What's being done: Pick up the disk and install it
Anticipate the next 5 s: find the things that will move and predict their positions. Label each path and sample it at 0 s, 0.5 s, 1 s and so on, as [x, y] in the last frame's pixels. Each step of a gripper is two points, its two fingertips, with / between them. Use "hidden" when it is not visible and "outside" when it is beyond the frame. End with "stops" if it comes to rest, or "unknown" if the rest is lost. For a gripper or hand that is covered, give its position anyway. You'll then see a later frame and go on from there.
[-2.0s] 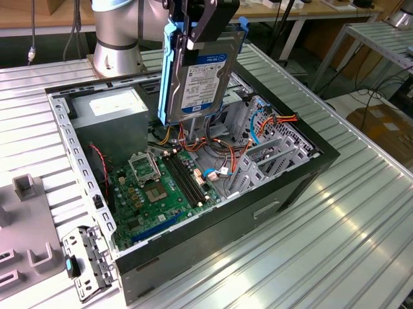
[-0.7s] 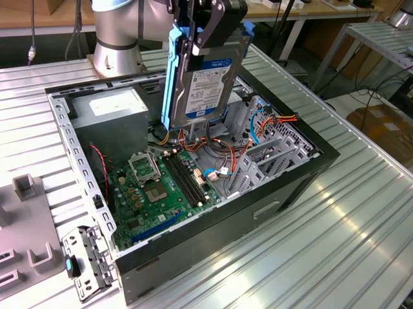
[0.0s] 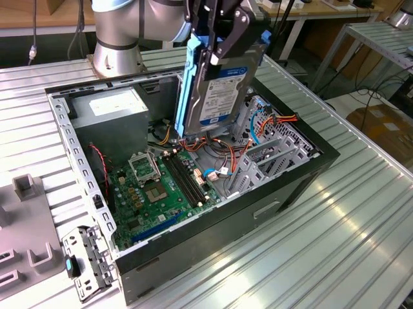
hard drive in blue caddy: [221, 84] [232, 82] [242, 83] [251, 89] [259, 95] [265, 98] [269, 101] [276, 103] [285, 105] [286, 110] [285, 115]
gripper: [198, 65]/[208, 78] [216, 63]/[226, 75] [220, 64]/[230, 75] [230, 73]/[241, 85] [243, 79]/[255, 92] [257, 79]/[269, 91] [259, 82]/[271, 95] [263, 86]/[275, 98] [276, 88]/[288, 99] [279, 94]/[291, 106] [277, 98]/[289, 110]

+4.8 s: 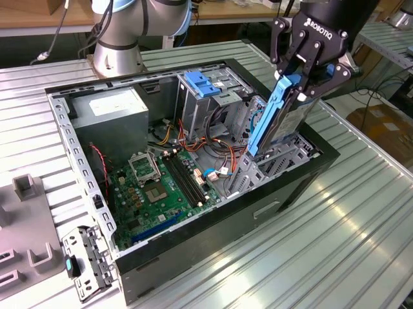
hard drive in blue caddy: [286, 113] [284, 117] [284, 119] [283, 120] [283, 122] [282, 124] [281, 126] [279, 129] [279, 130] [278, 131] [275, 137]
gripper: [277, 97]/[289, 108] [276, 100]/[288, 111] [275, 103]/[286, 114] [275, 103]/[286, 115] [275, 105]/[286, 116] [273, 108]/[284, 119] [272, 110]/[283, 122] [270, 113]/[281, 125] [270, 114]/[281, 125] [270, 114]/[280, 126] [266, 121]/[277, 132]

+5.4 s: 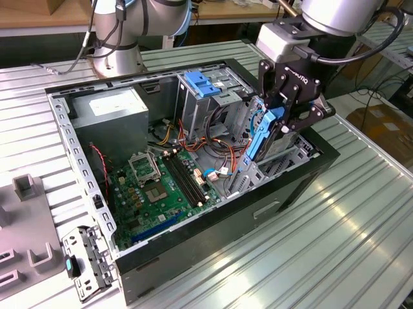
hard drive in blue caddy: [273, 140] [271, 143] [265, 154] [260, 166] stops
gripper: [265, 125]/[275, 136] [262, 129]/[272, 140] [262, 129]/[272, 140] [261, 129]/[273, 143] [260, 135]/[269, 145] [263, 142]/[264, 143] [263, 143]/[263, 143] [263, 143]/[263, 143] [263, 143]/[263, 143] [265, 142]/[265, 142] [266, 139]/[266, 140]

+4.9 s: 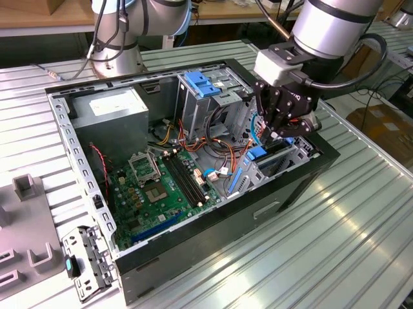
gripper: [265, 141]/[266, 141] [268, 137]/[268, 137] [276, 133]/[277, 134] [282, 131]/[283, 131] [285, 130]/[285, 130] [285, 129]/[286, 130] [286, 128]/[286, 129] [287, 127]/[288, 127] [290, 125]/[290, 125] [292, 123]/[292, 123] [294, 120]/[294, 120]

